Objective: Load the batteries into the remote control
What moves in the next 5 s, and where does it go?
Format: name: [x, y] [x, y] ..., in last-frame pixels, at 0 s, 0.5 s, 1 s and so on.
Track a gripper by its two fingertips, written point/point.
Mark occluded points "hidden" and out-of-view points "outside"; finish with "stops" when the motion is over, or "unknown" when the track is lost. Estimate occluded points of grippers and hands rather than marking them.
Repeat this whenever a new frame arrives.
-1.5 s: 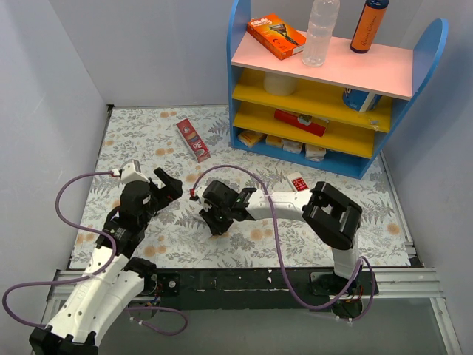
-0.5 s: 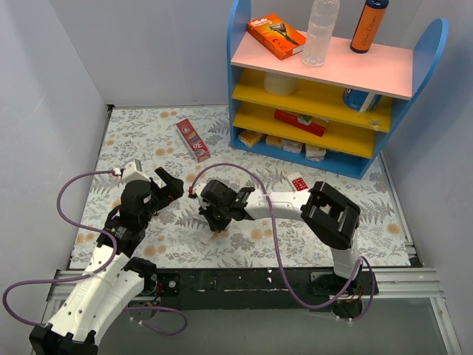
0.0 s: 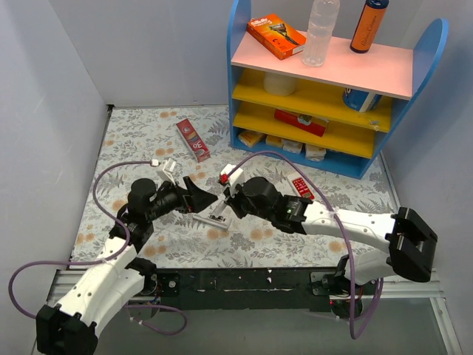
robot's left gripper: [202, 195]/[217, 196] [227, 209]/[232, 211] [228, 202]/[229, 202] [227, 200]/[228, 202] [229, 200]/[230, 202] [231, 200]/[232, 201] [232, 199]/[232, 201] [233, 200]/[233, 202] [228, 191]/[235, 209] [209, 186]/[231, 200] [183, 203]/[203, 193]
robot's right gripper: [225, 200]/[225, 200] [232, 192]/[232, 192] [234, 194]/[234, 194] [237, 188]/[249, 178] [238, 202]/[243, 197] [234, 203]/[238, 199] [234, 201]/[236, 198] [234, 201]/[235, 199] [234, 201]/[235, 200] [237, 199]/[239, 194] [221, 216]/[222, 209]

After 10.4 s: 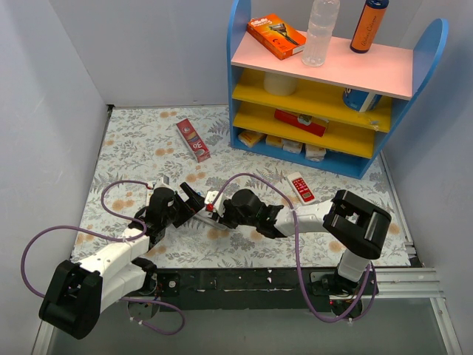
robot's left gripper: [191, 213]/[207, 200] [191, 213]/[207, 200] [191, 213]/[207, 200] [191, 213]/[207, 200] [191, 213]/[207, 200] [191, 214]/[207, 200] [191, 214]/[208, 200] [191, 214]/[208, 200] [191, 214]/[207, 201] [188, 205]/[206, 191] [184, 203]/[202, 187]
robot's right gripper: [214, 218]/[216, 212] [214, 219]/[216, 213] [214, 219]/[216, 213] [215, 222]/[218, 214] [214, 222]/[217, 211] [221, 221]/[224, 211] [220, 222]/[222, 214] [219, 219]/[220, 216] [225, 217]/[228, 210] [230, 206]/[235, 196] [231, 208]/[236, 199]

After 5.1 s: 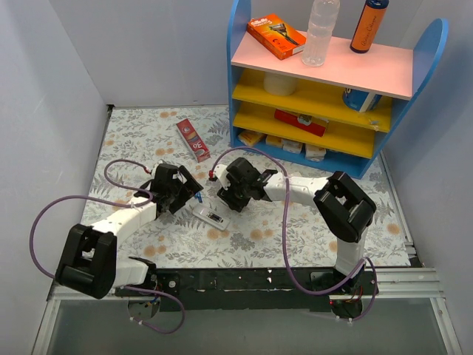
white battery cover: [225, 202] [224, 203] [223, 208] [222, 212] [221, 217] hidden hidden hidden hidden hidden hidden
robot's left gripper: [184, 203]/[201, 187] [192, 206]/[204, 194] [196, 216]/[206, 205] [197, 218]/[207, 206] [197, 218]/[205, 209] stops
robot's right gripper: [230, 208]/[235, 199] [228, 207]/[231, 203] [232, 207]/[235, 203] [229, 214]/[230, 208] [227, 219]/[227, 214] [226, 223]/[226, 217] stops

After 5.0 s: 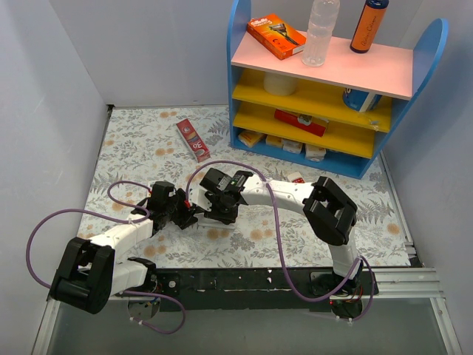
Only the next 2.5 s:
robot's left gripper: [197, 219]/[205, 210] [197, 219]/[205, 210] [197, 219]/[205, 210] [197, 219]/[205, 210] [197, 220]/[205, 210] [178, 194]/[196, 178]
robot's right gripper: [225, 224]/[226, 218] [223, 227]/[224, 216] [227, 216]/[231, 206] [228, 219]/[232, 210] [229, 221]/[232, 212] [244, 182]/[261, 170]

